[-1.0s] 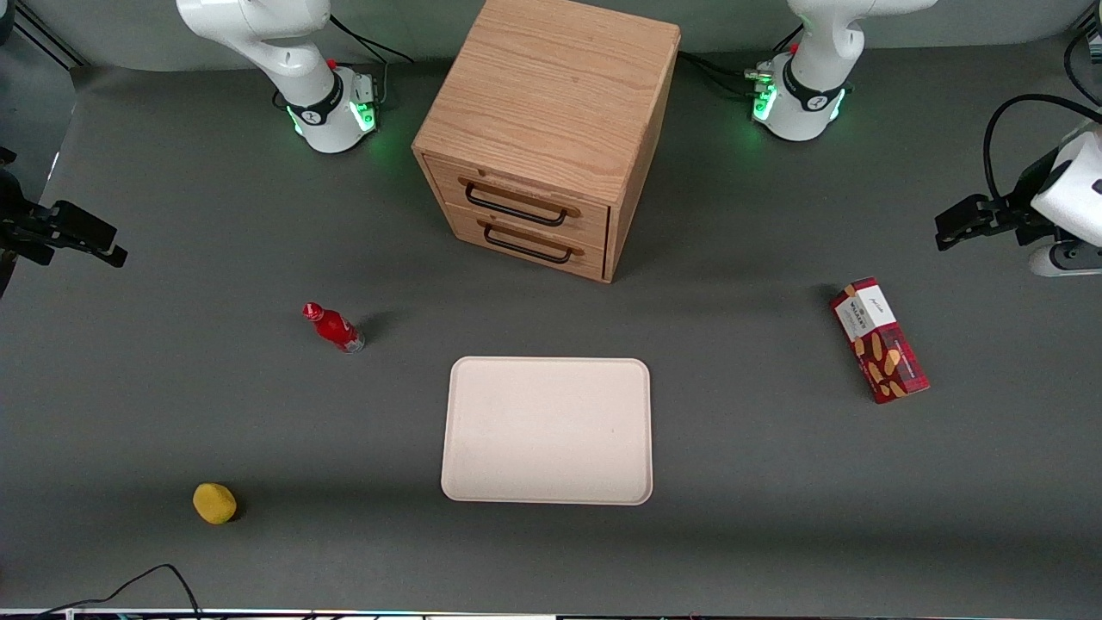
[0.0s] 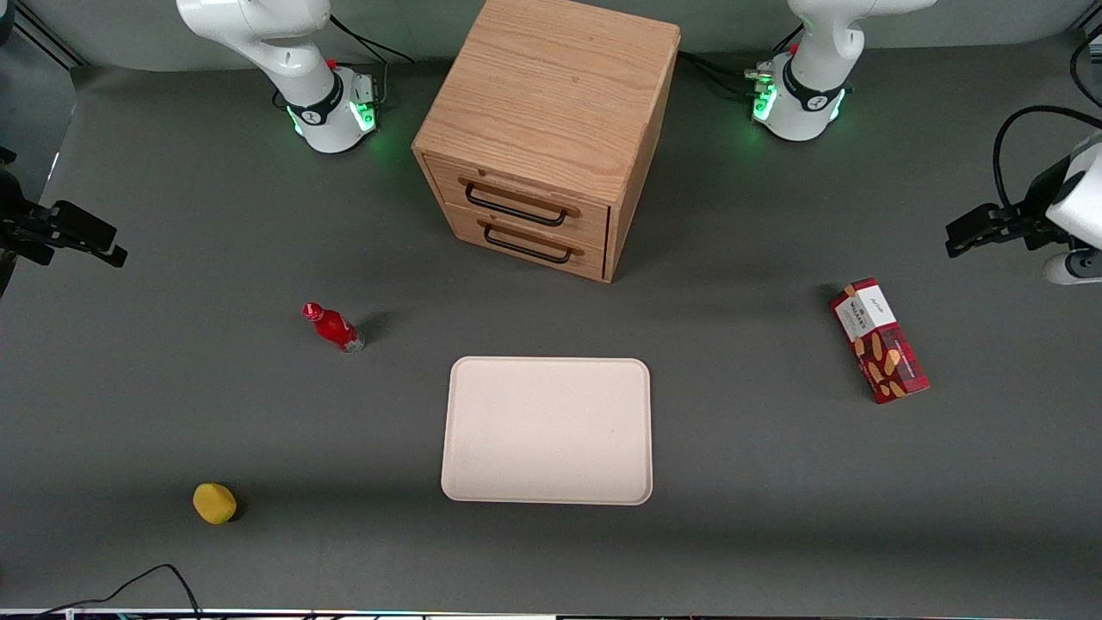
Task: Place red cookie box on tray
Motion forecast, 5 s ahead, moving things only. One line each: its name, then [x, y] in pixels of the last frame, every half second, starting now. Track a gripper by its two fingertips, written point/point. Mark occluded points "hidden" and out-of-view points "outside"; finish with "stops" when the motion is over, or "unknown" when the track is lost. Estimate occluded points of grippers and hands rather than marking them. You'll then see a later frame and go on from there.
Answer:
red cookie box: [880, 341] [880, 341] [880, 341] [880, 341] [880, 341] [880, 341] [881, 341] [867, 323] [846, 296] [825, 270] [754, 297]
gripper: [951, 252]/[1024, 245] [934, 290]/[998, 282] [915, 334]/[970, 325] [886, 359]/[934, 347] [872, 359]/[916, 345] [870, 356]/[908, 344] [880, 353]/[894, 349] [902, 331]/[914, 327] [955, 284]/[970, 280] [863, 275]/[878, 269] [706, 315]/[719, 309]

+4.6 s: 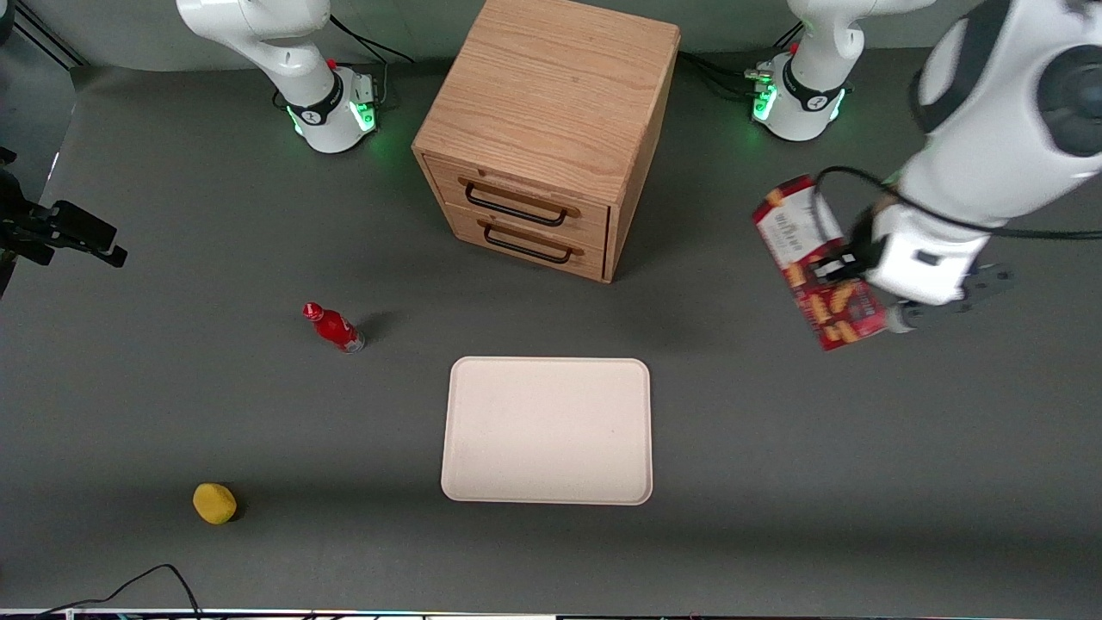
red cookie box: [820, 263] [734, 308] [647, 353] [615, 381] [614, 399] stops
gripper: [822, 283]/[837, 277] [682, 322]/[695, 316] [635, 367]/[648, 362] [610, 385]/[622, 382] [610, 406]/[622, 403] [612, 419]/[625, 416] [599, 425]/[641, 413] [606, 426]/[655, 410] [664, 380]/[723, 368] [811, 329]/[881, 325] [996, 284]/[1074, 282]

